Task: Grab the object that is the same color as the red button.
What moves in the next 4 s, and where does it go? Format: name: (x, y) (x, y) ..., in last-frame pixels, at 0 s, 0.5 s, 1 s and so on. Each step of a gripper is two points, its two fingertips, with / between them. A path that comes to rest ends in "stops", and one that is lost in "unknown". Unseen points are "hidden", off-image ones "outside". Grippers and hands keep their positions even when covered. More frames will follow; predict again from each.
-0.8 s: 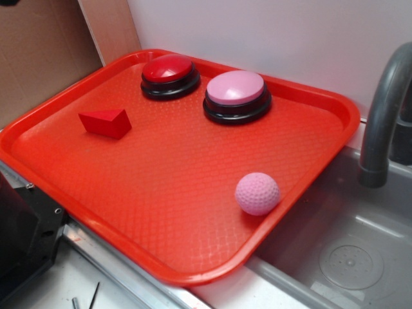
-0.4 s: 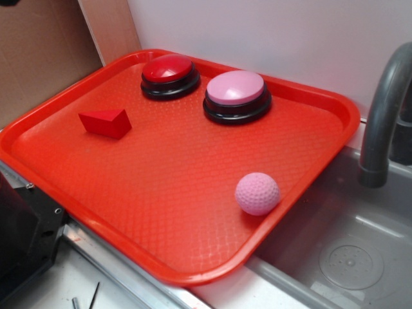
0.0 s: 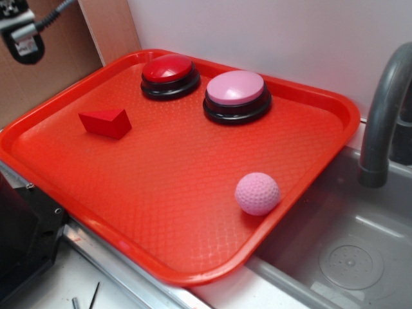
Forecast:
robot's right gripper: (25, 35)/(40, 53) (71, 84)/(71, 107) (82, 93)/(75, 122) (105, 98)/(97, 126) (103, 110)/(97, 139) (103, 110)/(98, 139) (117, 114)/(110, 145) (122, 124)/(113, 154) (120, 126)/(114, 147)

